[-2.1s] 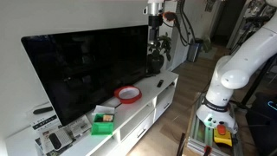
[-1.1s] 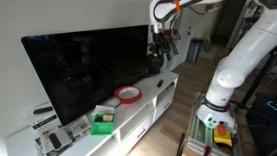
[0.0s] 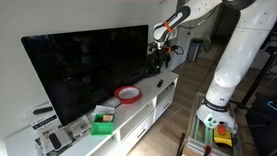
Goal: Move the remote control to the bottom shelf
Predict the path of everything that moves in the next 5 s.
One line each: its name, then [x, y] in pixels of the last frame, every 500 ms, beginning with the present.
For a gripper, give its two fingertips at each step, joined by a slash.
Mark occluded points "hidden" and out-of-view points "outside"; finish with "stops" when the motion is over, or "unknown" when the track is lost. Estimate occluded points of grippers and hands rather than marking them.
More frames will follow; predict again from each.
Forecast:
gripper: [167, 67]/[160, 70] [167, 68]/[159, 71] [164, 74]/[156, 75] [164, 76]/[156, 76] [164, 77]/[156, 76] [164, 80]/[156, 80] [164, 83]/[156, 82] [163, 84]/[155, 83] [161, 85]/[155, 84] stops

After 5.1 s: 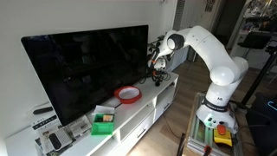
small black remote control: [158, 83] [163, 81] [168, 81] [171, 84] [174, 86] [175, 87] [175, 90] [175, 96] [174, 98] [171, 98] [168, 97]
gripper: [160, 84]/[156, 84] [165, 83]/[161, 83] [170, 83]/[167, 82] [176, 85]/[172, 85] [178, 89]/[174, 89] [177, 90]/[173, 89] [177, 91]/[173, 91] [178, 98]/[175, 98] [176, 100]/[173, 99] [172, 100]/[169, 99] [169, 99]/[166, 98]

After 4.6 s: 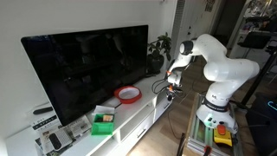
small black remote control: [170, 98] [168, 97] [165, 97] [164, 97] stops
gripper: [172, 100]/[168, 99] [169, 99]/[166, 98] [167, 100]/[164, 98] [165, 100]/[162, 98] stops

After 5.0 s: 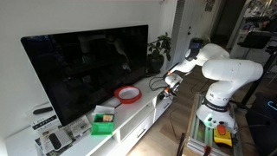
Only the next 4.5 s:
gripper: [163, 99]/[161, 97] [164, 99]/[160, 96] [165, 99]/[160, 95] [166, 98]/[161, 94] [170, 99]/[164, 95] [174, 96]/[167, 93] [179, 94]/[172, 92] [183, 89]/[175, 89] [183, 85]/[175, 86] [183, 81]/[176, 82]

